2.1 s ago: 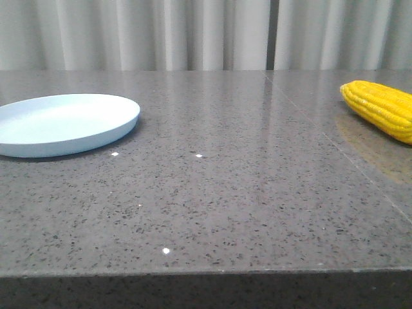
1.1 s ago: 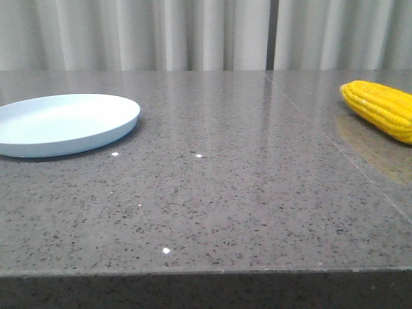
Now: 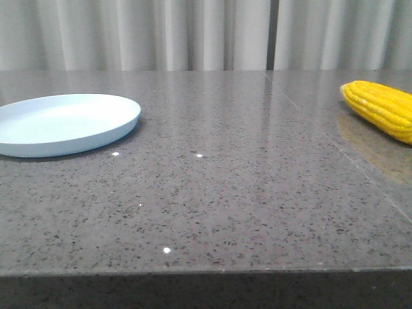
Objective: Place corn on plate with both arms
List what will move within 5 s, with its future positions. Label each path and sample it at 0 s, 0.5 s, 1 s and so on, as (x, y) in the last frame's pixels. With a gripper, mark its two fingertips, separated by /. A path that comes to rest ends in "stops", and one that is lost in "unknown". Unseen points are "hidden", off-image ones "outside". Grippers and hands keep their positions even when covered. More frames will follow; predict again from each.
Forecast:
light blue plate: (59, 125) (59, 125) (59, 125) (59, 125) (59, 125) (61, 124) (92, 113) (180, 96) (194, 126) (195, 129) (195, 129)
robot's left gripper: outside outside outside outside outside/(0, 94) outside/(6, 117) (21, 85)/(22, 85) (110, 77)/(111, 77) (117, 110)/(134, 104) outside/(9, 19) outside

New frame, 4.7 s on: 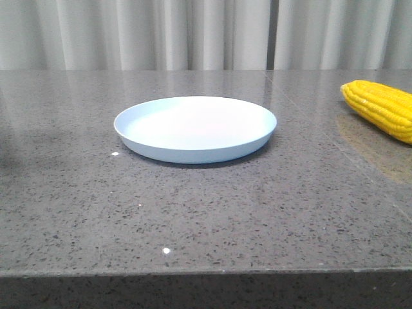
yellow corn cob: (387, 112) (387, 112) (387, 112) (387, 112) (387, 112) (387, 112) (390, 104) (284, 79) (215, 95) (199, 116) (198, 117)
robot's right gripper: outside outside outside outside (411, 42)/outside (363, 105)/outside (375, 108)/(408, 110) (290, 38)/(323, 46) (182, 104)/(218, 110) (180, 112)/(224, 120) (237, 25)/(264, 31)

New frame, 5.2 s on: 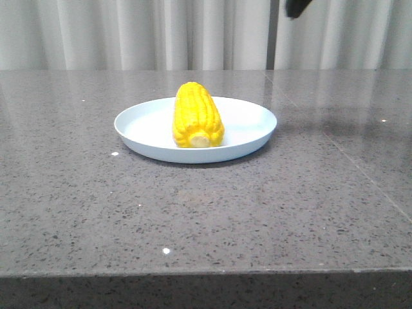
robot's right gripper: (298, 6)/(300, 6) outside outside outside outside outside outside outside outside outside outside

